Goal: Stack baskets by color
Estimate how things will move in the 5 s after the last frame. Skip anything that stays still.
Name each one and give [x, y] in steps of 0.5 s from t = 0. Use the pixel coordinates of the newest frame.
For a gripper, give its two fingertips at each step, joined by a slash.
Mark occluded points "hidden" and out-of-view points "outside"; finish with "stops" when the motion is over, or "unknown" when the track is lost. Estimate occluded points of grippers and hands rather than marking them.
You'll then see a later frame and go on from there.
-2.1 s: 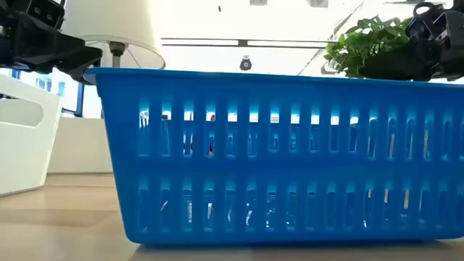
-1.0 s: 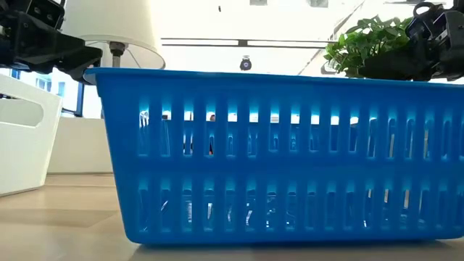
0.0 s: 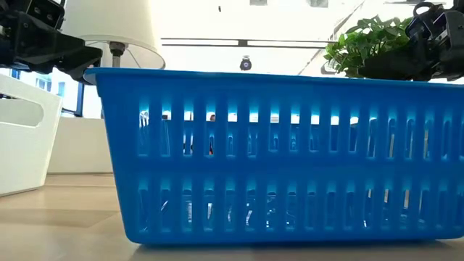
robot's left gripper: [105, 58]/[92, 54] [105, 58]/[92, 54] [105, 58]/[92, 54] [105, 58]/[92, 54] [108, 60]/[97, 56] [108, 60]/[97, 56] [108, 60]/[97, 56] [109, 58]/[98, 53] [109, 58]/[98, 51] [109, 54]/[98, 46] [109, 54]/[98, 46]
robot's right gripper: [362, 64]/[357, 72] [362, 64]/[357, 72] [362, 64]/[357, 72] [362, 64]/[357, 72] [362, 64]/[357, 72] [362, 64]/[357, 72] [362, 64]/[357, 72] [362, 62]/[357, 73] [360, 47]/[356, 59] [362, 20]/[360, 30] [368, 60]/[369, 66]

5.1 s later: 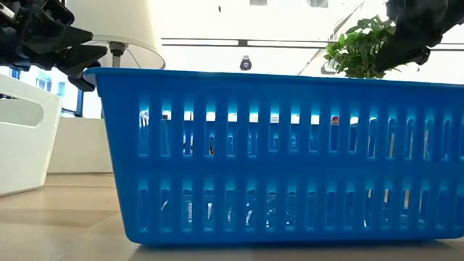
small beige basket: hidden hidden hidden hidden [373, 138] [333, 91] [297, 63] [265, 42] [264, 80] [263, 117] [262, 131]
robot's right gripper: [373, 68]/[374, 74] [382, 110]/[380, 110] [386, 136]/[384, 134] [397, 155]/[395, 153] [388, 147]/[388, 147] [328, 92]/[328, 92] [275, 47]/[275, 47] [260, 54]/[260, 54] [261, 93]/[261, 93] [267, 114]/[267, 114] [270, 123]/[270, 123]

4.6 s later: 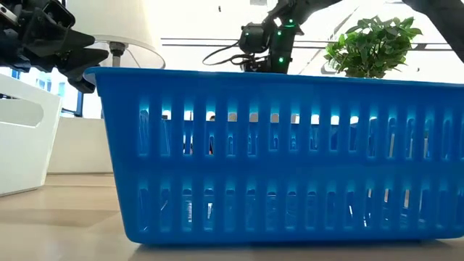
white plastic basket with handle slots: [80, 145] [80, 145] [80, 145] [80, 145] [80, 145] [80, 145] [80, 145] [80, 145] [80, 145] [80, 145] [68, 103]
small beige basket: [262, 125] [262, 133] [262, 136] [262, 136] hidden hidden hidden hidden hidden hidden hidden
robot's left gripper: [110, 58]/[100, 49] [110, 58]/[100, 49] [110, 58]/[100, 49] [109, 62]/[100, 54] [114, 63]/[106, 56] [115, 52]/[109, 45] [111, 69]/[107, 64] [92, 104]/[87, 100] [83, 129]/[79, 129] [71, 144]/[71, 144] [60, 123]/[60, 124]
robot's right gripper: [267, 114]/[267, 114] [269, 124]/[269, 124] [269, 131]/[269, 131] [268, 133]/[268, 133] [270, 122]/[270, 121] [269, 98]/[270, 98] [281, 93]/[281, 92] stops

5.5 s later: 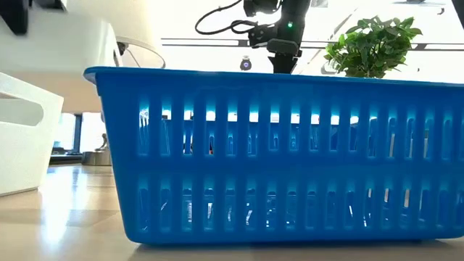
white plastic basket with handle slots: [57, 62] [50, 52] [43, 43] [34, 46] [30, 63] [28, 88] [27, 105] [26, 112] stops
robot's left gripper: [35, 50]/[35, 50] outside outside outside outside outside outside outside outside [51, 31]/[46, 25] [68, 47]/[65, 43]
robot's right gripper: [275, 92]/[277, 91] [272, 91]/[274, 91] [271, 91]/[273, 91] [269, 91]/[271, 90] [269, 91]/[271, 90] [270, 91]/[272, 91] [269, 90]/[271, 91] [273, 86]/[273, 90] [275, 108]/[273, 110] [272, 132]/[271, 132] [273, 139]/[272, 140]

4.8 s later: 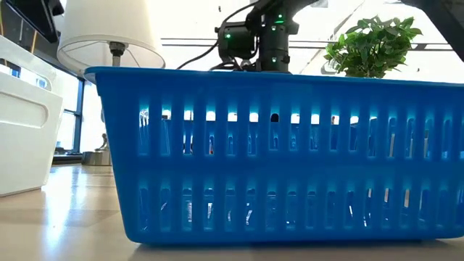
small blue slotted basket: hidden hidden hidden hidden hidden hidden [278, 96] [284, 132] [279, 150] [274, 159] hidden
robot's left gripper: [60, 46]/[57, 42] [75, 47]/[72, 44] [81, 47]/[77, 45] [81, 47]/[78, 45] [86, 45]/[82, 45] [88, 47]/[87, 46] stops
robot's right gripper: [272, 136]/[271, 136] [275, 148]/[275, 147] [277, 148]/[277, 148] [291, 127]/[291, 127] [303, 87]/[303, 87] [295, 62]/[295, 62] [294, 63]/[294, 63] [310, 99]/[310, 99] [301, 114]/[301, 114] [291, 117]/[291, 117] [293, 110]/[288, 107]

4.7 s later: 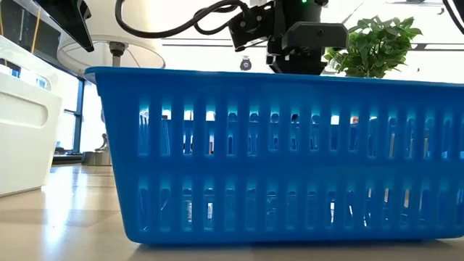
beige basket with raised handles: hidden hidden hidden hidden hidden hidden hidden [380, 106] [309, 62] [273, 69] [265, 97]
robot's right gripper: [291, 118]/[290, 117] [295, 91]/[291, 89] [333, 89]/[328, 86] [382, 91]/[377, 90] [424, 122]/[414, 123] [443, 158]/[431, 155] [435, 157]/[434, 157] [374, 89]/[374, 89] [312, 53]/[312, 53] [276, 62]/[276, 62] [272, 93]/[272, 93]

